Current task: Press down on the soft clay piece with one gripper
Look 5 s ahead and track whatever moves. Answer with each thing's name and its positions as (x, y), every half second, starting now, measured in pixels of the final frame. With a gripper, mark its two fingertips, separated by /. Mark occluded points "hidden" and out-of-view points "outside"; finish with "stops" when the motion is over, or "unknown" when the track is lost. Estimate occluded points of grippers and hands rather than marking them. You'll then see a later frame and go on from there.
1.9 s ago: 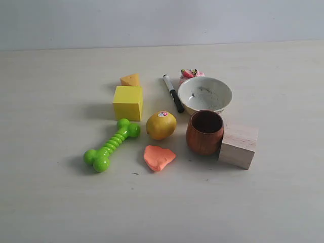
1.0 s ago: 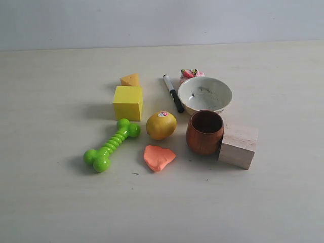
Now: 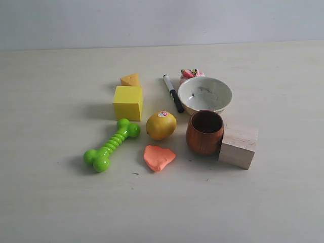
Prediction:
robot's left gripper: outside outside outside (48, 89)/(48, 89) (74, 59)/(74, 59) (118, 104)/(118, 104) (145, 124)/(146, 124) (149, 147)/(150, 148) (153, 150)/(154, 150) (160, 152)/(160, 153) (156, 158)/(157, 159)

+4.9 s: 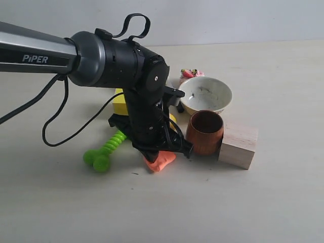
robot's left gripper: (155, 159)/(156, 159) (158, 157)/(159, 157) (158, 164)/(158, 164) (158, 164)/(159, 165) (159, 165)/(159, 165) (159, 165)/(159, 165) (155, 163)/(163, 167) (156, 160)/(164, 164) (153, 157)/(162, 162) (153, 156)/(163, 161) (158, 158)/(159, 158)

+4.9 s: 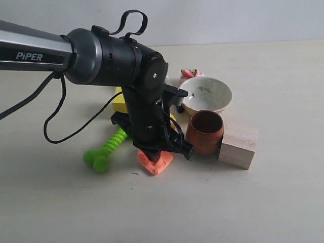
robot's left gripper: (158, 159)/(158, 159) (166, 123)/(167, 123) (132, 108)/(133, 108) (56, 50)/(56, 51) outside outside outside outside outside outside outside

